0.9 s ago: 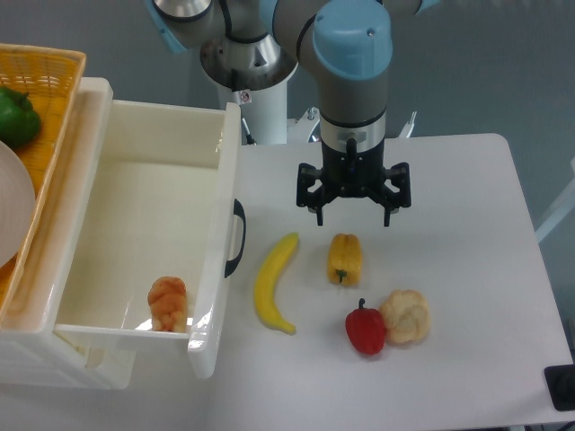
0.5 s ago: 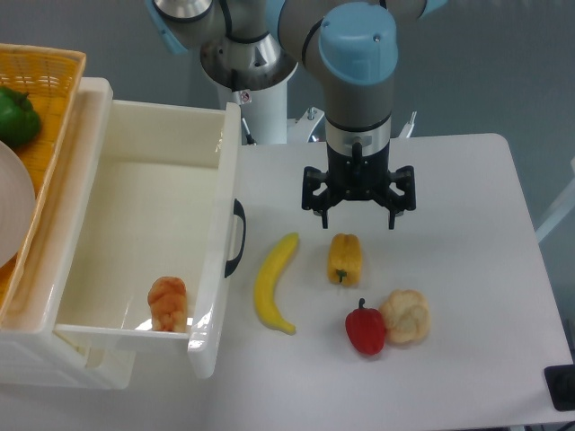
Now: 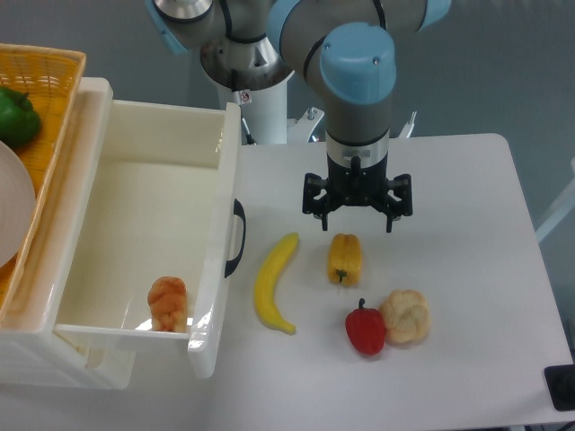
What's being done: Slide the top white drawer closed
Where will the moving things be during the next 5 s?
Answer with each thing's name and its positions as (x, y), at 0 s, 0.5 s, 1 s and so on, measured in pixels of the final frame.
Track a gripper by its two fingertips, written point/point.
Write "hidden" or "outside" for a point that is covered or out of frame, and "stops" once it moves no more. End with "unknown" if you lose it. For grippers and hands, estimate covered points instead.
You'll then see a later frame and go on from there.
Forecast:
white drawer with black handle: (149, 230) (149, 230) (149, 230) (149, 230) (149, 230) (149, 230) (149, 229) (145, 226) (137, 223) (125, 224) (114, 224)
orange-brown braided bread roll: (167, 305) (167, 305) (167, 305) (167, 305) (167, 305) (167, 305) (167, 305) (164, 301) (158, 297) (142, 298) (126, 298)
gripper: (384, 228)/(326, 226) (374, 228)/(320, 226) (362, 236)/(310, 240) (343, 253)/(293, 254) (327, 266)/(279, 266) (321, 269)/(273, 268) (305, 272)/(256, 269) (297, 272)/(247, 268) (292, 271)/(242, 266) (282, 271)/(231, 266) (268, 271)/(216, 265)

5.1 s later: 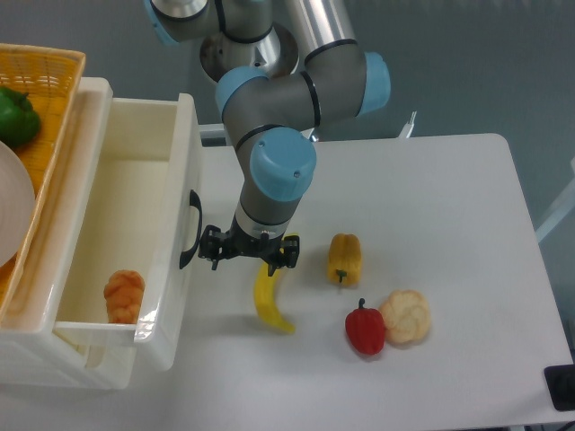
white drawer with black handle: (112, 224) (103, 224) (91, 224) (81, 223) (72, 223) (63, 223) (58, 222) stops
orange-brown braided bread roll: (124, 298) (112, 298) (96, 299) (85, 298) (73, 298) (62, 297) hidden hidden hidden hidden hidden
gripper: (267, 271)/(215, 266) (259, 270)/(207, 265) (247, 271)/(194, 268) (233, 271)/(179, 267) (221, 269)/(166, 265) (215, 267)/(160, 263) (210, 266)/(156, 262) (209, 266)/(155, 262) (209, 263)/(154, 259) (245, 266)/(190, 263) (322, 260)/(266, 261)

